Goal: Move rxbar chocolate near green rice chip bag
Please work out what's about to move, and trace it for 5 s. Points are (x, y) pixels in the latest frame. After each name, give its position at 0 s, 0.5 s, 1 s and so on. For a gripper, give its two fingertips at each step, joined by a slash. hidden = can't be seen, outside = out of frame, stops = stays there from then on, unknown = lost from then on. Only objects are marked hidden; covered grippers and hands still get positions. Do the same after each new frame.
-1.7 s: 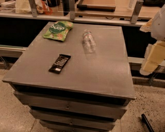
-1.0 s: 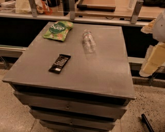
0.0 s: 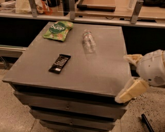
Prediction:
white gripper with yellow fingers: (117, 100)/(124, 57) (113, 100)/(121, 57) (103, 96)/(115, 56) (91, 89)/(106, 53) (79, 81)/(94, 49) (69, 78)/(83, 48) (60, 73)/(77, 47) (54, 69)/(73, 47) (50, 69)/(70, 48) (50, 72)/(70, 50) (51, 74)/(70, 52)

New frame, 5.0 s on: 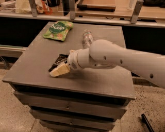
black chocolate rxbar: (60, 64) (60, 64) (58, 64) (58, 64) (59, 62) (62, 56) (68, 42) (70, 38) (69, 38) (68, 39) (68, 40)
white gripper with yellow fingers: (51, 74)/(70, 52) (51, 72)/(67, 53) (53, 68)/(61, 56) (53, 67)/(61, 56) (53, 66)/(62, 55) (56, 60)/(65, 48) (62, 46)/(73, 35) (64, 41)/(74, 32) (63, 40)/(73, 32) (62, 42)/(73, 34) (62, 43)/(72, 35)

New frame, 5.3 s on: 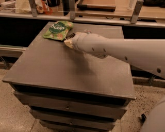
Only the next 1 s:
white gripper with yellow fingers: (64, 41)/(76, 34) (63, 43)/(79, 32) (57, 48)/(84, 28)

